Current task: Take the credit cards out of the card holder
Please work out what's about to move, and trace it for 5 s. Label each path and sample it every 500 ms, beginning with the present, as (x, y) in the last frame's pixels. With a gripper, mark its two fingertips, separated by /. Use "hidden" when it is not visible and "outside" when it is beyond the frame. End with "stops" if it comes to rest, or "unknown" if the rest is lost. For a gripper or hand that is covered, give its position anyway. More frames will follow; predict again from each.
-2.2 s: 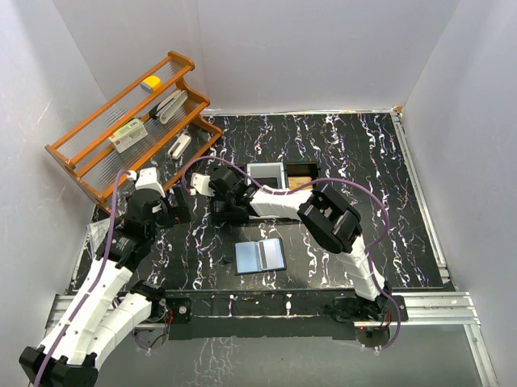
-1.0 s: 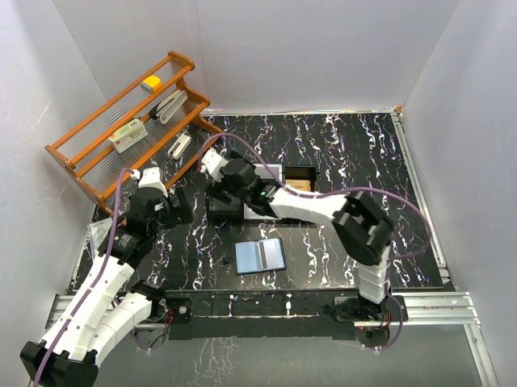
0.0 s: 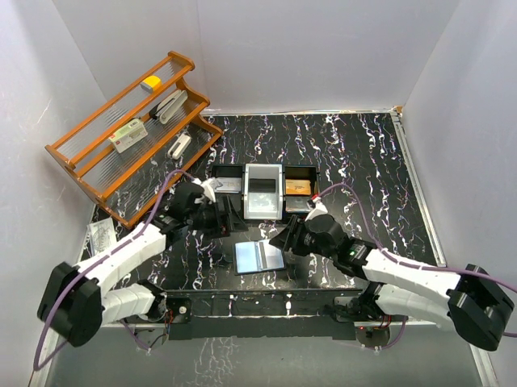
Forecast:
robot's left gripper: (230, 234)/(247, 228) (249, 245)/(261, 241) (256, 252)/(266, 249) (258, 256)/(264, 254) (259, 256)/(262, 255) (259, 255)/(259, 255) (253, 259)/(254, 259) (250, 260)/(253, 260) (248, 258)/(254, 255) (249, 258)/(252, 257) (257, 253)/(258, 253)
robot's right gripper: (270, 241)/(279, 244) (272, 254)/(277, 256) (271, 252)/(277, 254) (270, 251)/(277, 253) (270, 252)/(276, 254) (270, 251)/(276, 253) (268, 251)/(273, 253) (268, 251)/(273, 252) (264, 248)/(270, 250) (268, 256)/(269, 256) (275, 257)/(277, 258)

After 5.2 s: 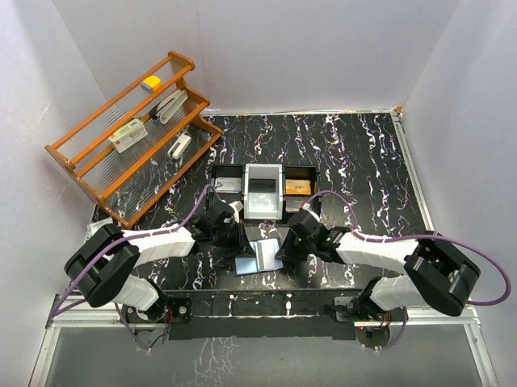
silver card with black stripe: (266, 256) (266, 256) (266, 256) (264, 256) (261, 256) (261, 256) (260, 257) (258, 256) (256, 256) stops
robot's right gripper: (277, 256)/(278, 256) (278, 255)/(279, 256) (277, 255)/(279, 256) (277, 255)/(278, 256) (277, 255)/(279, 256) (268, 249)/(273, 250) (262, 250)/(267, 251) (263, 250)/(268, 251) (261, 251)/(266, 252) (254, 252)/(261, 253) (255, 253)/(262, 255)

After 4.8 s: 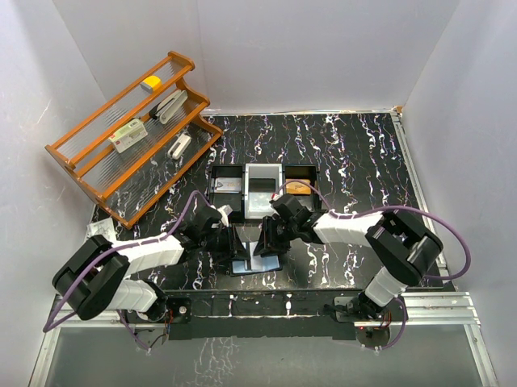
silver card with black stripe: (254, 256) (253, 256) (252, 256) (252, 255) (251, 253) (249, 251) (244, 248) (239, 247) (238, 246) (240, 236) (240, 223)
robot's left gripper: (247, 258)/(250, 257) (250, 259)/(251, 258) (247, 257)/(248, 257) (247, 257)/(249, 256) (251, 256)/(252, 256) (247, 253)/(247, 253) (243, 247)/(244, 246) (236, 248)/(237, 248) (236, 248)/(237, 248) (239, 240)/(240, 240) (237, 221)/(237, 221)
robot's right gripper: (255, 254)/(262, 255) (256, 253)/(262, 255) (258, 251)/(264, 253) (255, 250)/(261, 252) (256, 252)/(262, 254) (257, 251)/(263, 253) (256, 243)/(263, 245) (247, 246)/(253, 248) (250, 246)/(260, 248) (251, 225)/(268, 228) (261, 211)/(280, 215)

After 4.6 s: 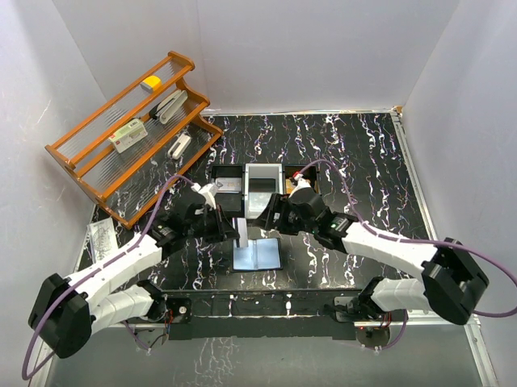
silver card with black stripe: (241, 233) (240, 219) (246, 217) (247, 211) (248, 206) (249, 193) (224, 187) hidden hidden hidden hidden
robot's left gripper: (238, 235)/(239, 235) (237, 222)/(238, 222) (242, 220)/(242, 220) (246, 219)/(246, 218) (241, 224)/(247, 221) (197, 225)/(222, 219) (167, 221)/(195, 212) (160, 218)/(188, 208) stops
robot's right gripper: (254, 222)/(271, 226) (261, 207)/(280, 211) (255, 207)/(265, 211) (251, 217)/(253, 218) (251, 217)/(251, 217) (250, 195)/(251, 195) (236, 191)/(237, 190) (228, 183)/(228, 182) (229, 181)/(229, 179) (232, 184)/(232, 183) (231, 191)/(233, 182)

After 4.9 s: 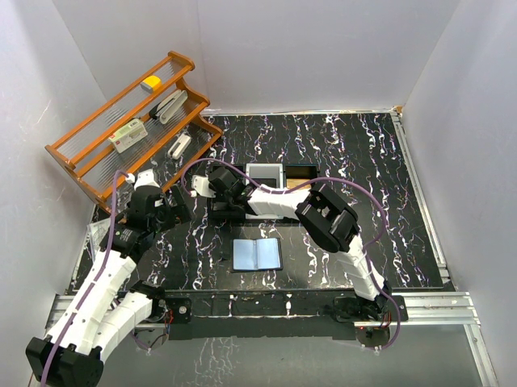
blue card holder: (257, 255) (257, 255) (257, 255) (257, 255) (257, 255) (256, 255) (257, 256) (257, 258) (255, 258) (251, 258) (247, 259)
robot's left gripper: (159, 218)/(188, 208) (162, 218)/(191, 209) (165, 218)/(193, 209) (199, 222)/(222, 215) (228, 242)/(245, 238) (232, 252)/(244, 250) (238, 255)/(242, 255) stops
robot's right gripper: (231, 190)/(233, 182) (230, 192)/(232, 181) (227, 178)/(239, 165) (262, 224)/(281, 225) (265, 246)/(277, 249) (269, 252)/(277, 254) (263, 254)/(266, 255) (257, 255)/(263, 256) (248, 253)/(253, 254) (259, 250)/(275, 252) (258, 253)/(273, 256)

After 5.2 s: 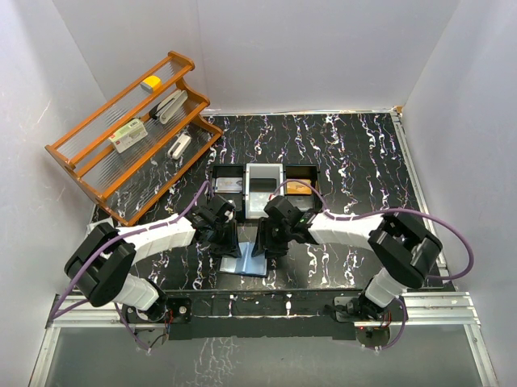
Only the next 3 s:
blue card holder: (245, 259) (244, 257) (244, 255) (247, 253) (250, 251) stops
robot's left gripper: (237, 256)/(241, 256) (236, 258)/(240, 257) (226, 252)/(237, 250) (230, 256)/(242, 255) (218, 245)/(239, 242) (192, 222)/(223, 216) (162, 195)/(196, 188)
robot's right gripper: (252, 255)/(262, 257) (247, 255)/(249, 256) (252, 250)/(254, 251) (253, 250)/(255, 251) (264, 238)/(279, 239) (275, 201)/(303, 203) (300, 171)/(333, 172)

